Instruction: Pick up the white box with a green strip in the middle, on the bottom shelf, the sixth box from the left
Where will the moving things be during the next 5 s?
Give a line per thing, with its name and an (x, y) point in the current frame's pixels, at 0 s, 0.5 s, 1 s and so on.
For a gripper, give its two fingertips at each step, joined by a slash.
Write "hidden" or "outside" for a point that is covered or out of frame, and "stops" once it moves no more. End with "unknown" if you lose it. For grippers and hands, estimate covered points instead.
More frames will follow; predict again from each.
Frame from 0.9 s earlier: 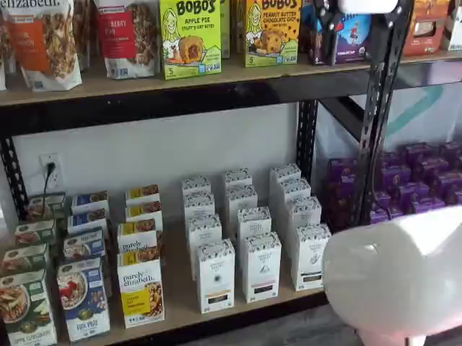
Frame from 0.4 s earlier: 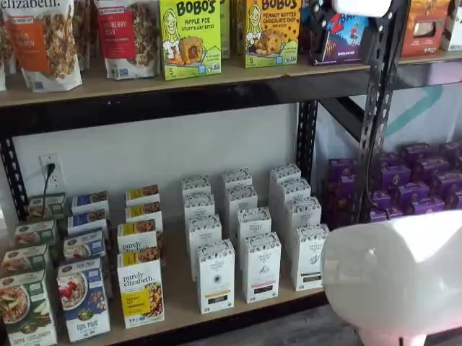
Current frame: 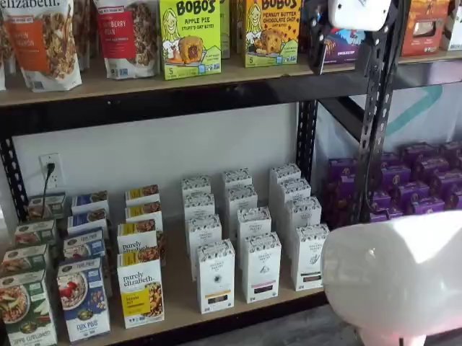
black two-finger gripper: (320, 74)/(365, 77) (315, 106)/(359, 109) (312, 141)/(352, 141) (311, 166)/(348, 165) (309, 191)/(343, 189) (304, 208)/(336, 204) (300, 220)/(329, 215) (297, 226)/(325, 221) (295, 233)/(323, 227) (293, 238)/(323, 233) (296, 241)/(326, 235)

